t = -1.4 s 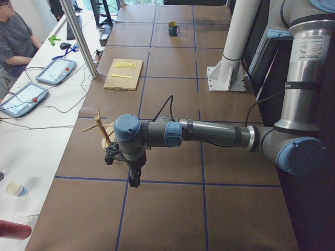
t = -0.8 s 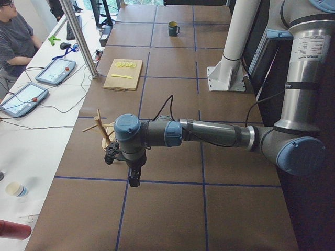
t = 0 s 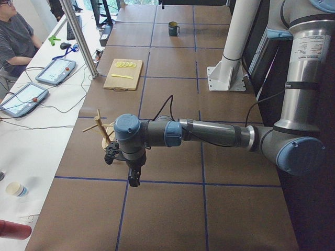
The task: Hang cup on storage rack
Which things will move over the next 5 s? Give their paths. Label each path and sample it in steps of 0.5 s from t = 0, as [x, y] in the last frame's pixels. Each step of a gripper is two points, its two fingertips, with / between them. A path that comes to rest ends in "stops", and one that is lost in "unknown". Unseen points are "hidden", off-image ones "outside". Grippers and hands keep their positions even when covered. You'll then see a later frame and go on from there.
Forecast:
dark teal cup: [173, 29] [173, 29] [173, 29] [173, 29] [173, 29] [174, 30] [170, 32] [164, 36] [160, 41] [163, 50] [166, 59]
robot's right gripper: [163, 9]/[160, 5] [164, 16]/[161, 11] [168, 20]/[165, 15] [171, 24]/[167, 19] [173, 26]/[170, 22] [173, 28]/[171, 26] [171, 27]/[171, 27] [164, 29]/[164, 29] [160, 37]/[160, 37] [164, 47]/[164, 47] [169, 57]/[169, 57]

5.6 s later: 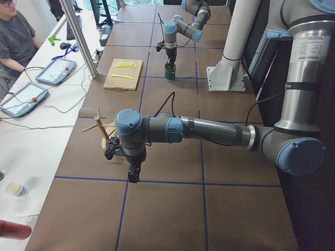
robot's left gripper: [137, 180]/[143, 162] [137, 180]/[143, 161] [137, 180]/[142, 161] [137, 177]/[143, 159] [130, 172]/[138, 155] [127, 165]/[136, 149] [123, 142]/[133, 128] [127, 114]/[141, 106] [134, 101]/[148, 95] [146, 91]/[158, 87] [159, 85]/[170, 81]
robot's right gripper: [173, 67]/[173, 67] [172, 70]/[172, 69] [166, 61]/[169, 55] [154, 37]/[155, 31] [148, 19]/[147, 13] [155, 7]/[153, 2] [166, 5]/[165, 1] stops

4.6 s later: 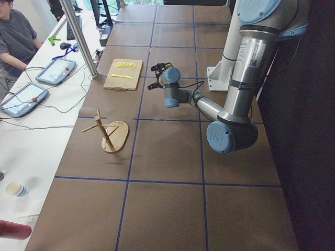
dark teal cup: [170, 74] [170, 74] [170, 74] [170, 74] [169, 73] [169, 70] [162, 67] [147, 63] [132, 59] [121, 63] [110, 69]
robot's left gripper: [149, 90]/[161, 85] [161, 84]/[172, 79] [166, 79]/[177, 75] [167, 79]/[176, 75] [168, 79]/[175, 76] [171, 77]/[173, 76] [168, 72]/[170, 70] [156, 65]/[158, 63] [143, 61]/[143, 58] [133, 57]/[131, 54] [120, 60]/[117, 58]

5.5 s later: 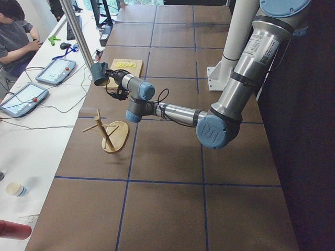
dark teal cup: [99, 74] [99, 86] [99, 94] [100, 101] [100, 108] [100, 113] [98, 116] stops
robot's left gripper: [107, 70]/[104, 69] [105, 81]/[102, 80] [106, 92]/[103, 92] [106, 98]/[103, 98] [107, 105]/[104, 105] [108, 110]/[105, 110] [112, 111]/[103, 111] [116, 107]/[103, 107] [126, 104]/[114, 100] [136, 111]/[129, 97] [132, 131]/[133, 113]

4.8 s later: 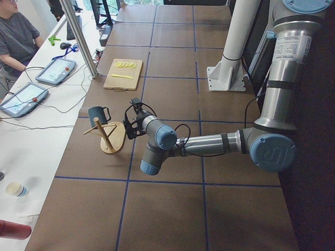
robot's left gripper: [136, 122]/[132, 105] [126, 138]/[131, 120] [105, 154]/[117, 139] [86, 186]/[102, 175] [104, 204]/[117, 189] [138, 192]/[140, 172] [141, 185]/[143, 166] [142, 182]/[144, 164] [142, 182]/[145, 163] [145, 183]/[147, 164] [145, 184]/[148, 165]

